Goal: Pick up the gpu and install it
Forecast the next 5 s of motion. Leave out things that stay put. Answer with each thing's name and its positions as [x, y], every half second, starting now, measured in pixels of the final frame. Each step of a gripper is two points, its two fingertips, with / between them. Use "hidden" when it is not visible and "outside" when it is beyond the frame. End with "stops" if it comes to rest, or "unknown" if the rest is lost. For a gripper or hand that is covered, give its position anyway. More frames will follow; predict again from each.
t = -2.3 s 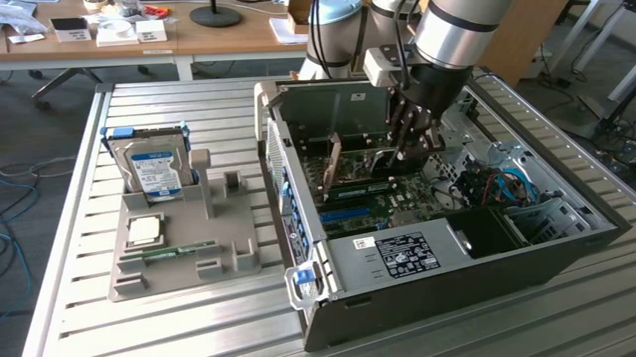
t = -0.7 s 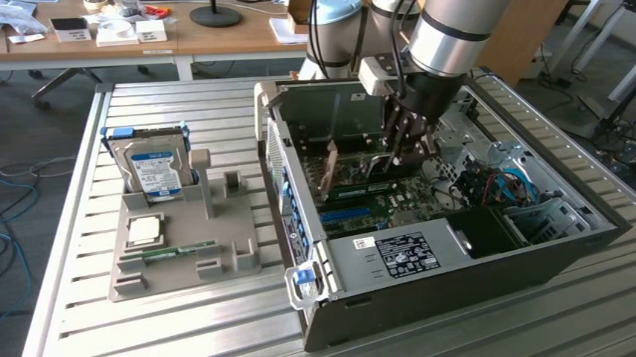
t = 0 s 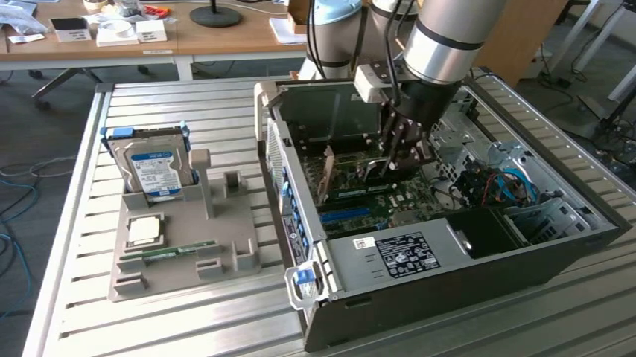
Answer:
graphics card: [367, 177] [365, 178] [364, 181] [363, 182] [362, 184] [362, 185] [361, 186] [361, 187] stops
gripper: [385, 162]/[389, 171] [383, 165]/[388, 173] [382, 167]/[386, 176] [381, 169]/[385, 178] [380, 171]/[385, 179] [380, 173]/[384, 181] stops

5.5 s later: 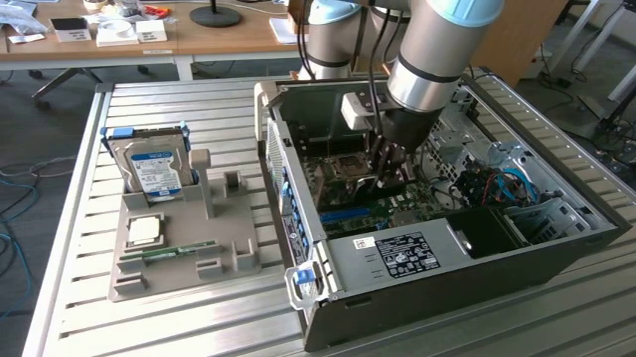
graphics card: [357, 192] [355, 193] [354, 194] [352, 196] [351, 196] [349, 197] stops
gripper: [374, 179]/[378, 188] [372, 181]/[376, 190] [370, 184]/[374, 192] [370, 184]/[374, 193] [368, 185]/[372, 193] [366, 187]/[370, 195] stops

